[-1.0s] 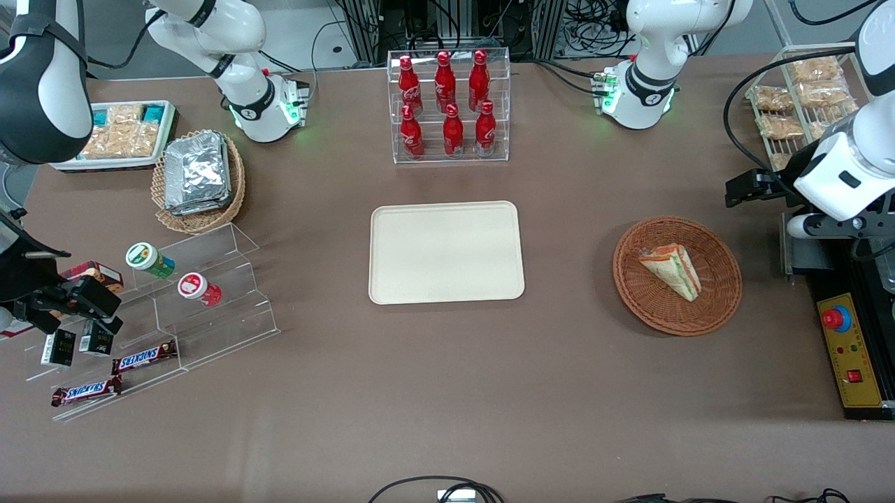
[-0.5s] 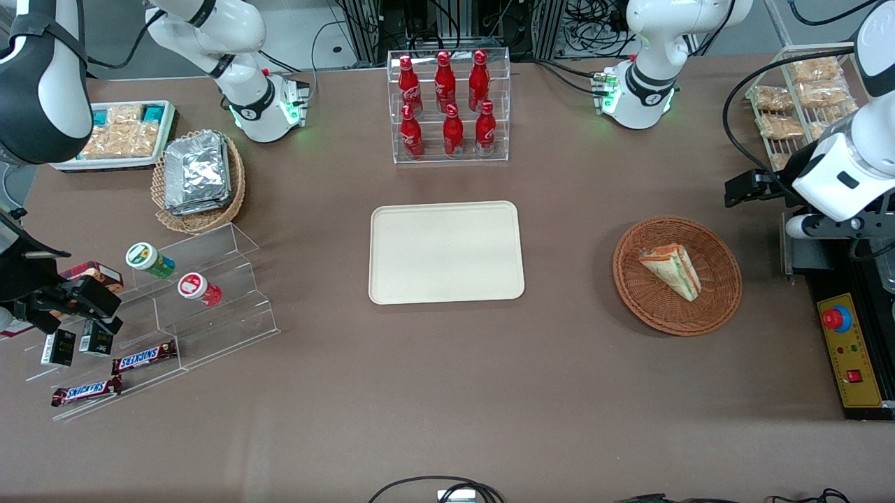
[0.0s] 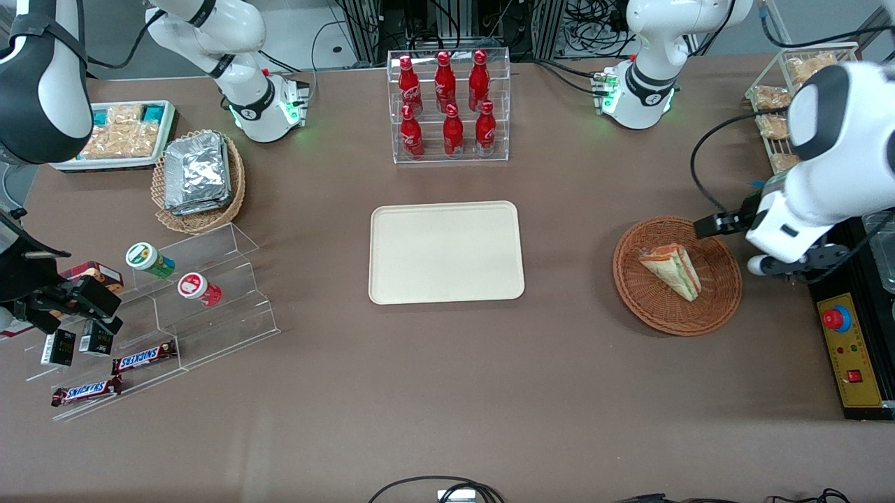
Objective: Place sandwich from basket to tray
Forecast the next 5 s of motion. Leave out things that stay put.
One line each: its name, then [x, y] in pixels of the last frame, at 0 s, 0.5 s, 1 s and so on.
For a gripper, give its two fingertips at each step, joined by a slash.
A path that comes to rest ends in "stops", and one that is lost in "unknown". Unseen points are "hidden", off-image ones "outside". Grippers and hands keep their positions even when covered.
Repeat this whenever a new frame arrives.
wrapped triangular sandwich: [673, 270] [673, 270] [673, 270] [673, 270] [673, 270] [678, 268] [686, 266] [662, 265] [601, 262] [552, 251] [502, 240]
gripper: [699, 234]/[747, 225] [681, 256]/[719, 240] [673, 264]/[706, 242] [665, 272]/[694, 249] [662, 275]/[688, 253] [670, 270]/[679, 261] [683, 262]/[688, 258] [663, 261]/[671, 257] [583, 248]/[592, 247] [517, 240]/[525, 240] [489, 238]/[496, 238]

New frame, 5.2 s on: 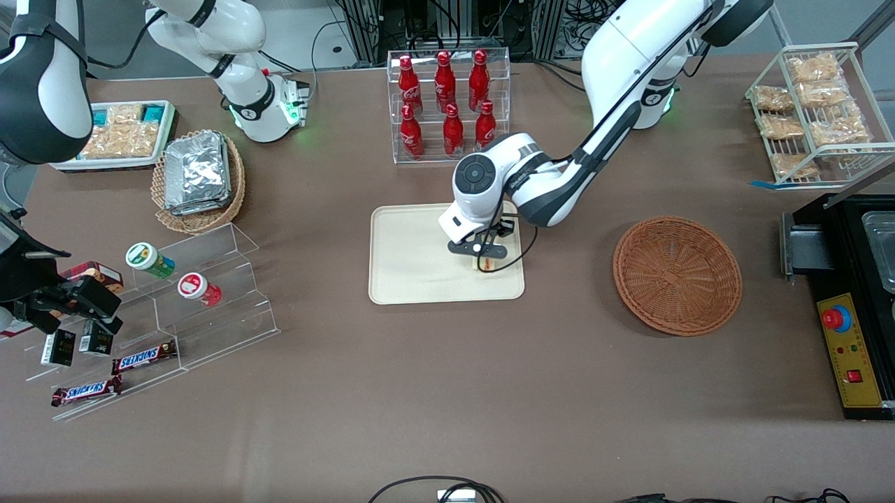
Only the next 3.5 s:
gripper: [483, 235]/[490, 236] [478, 233]/[485, 234] [465, 239]/[496, 240] [493, 270]/[533, 262] [564, 286]/[607, 267] [631, 280]/[678, 262] [717, 241]/[772, 231] [744, 202]/[803, 201]

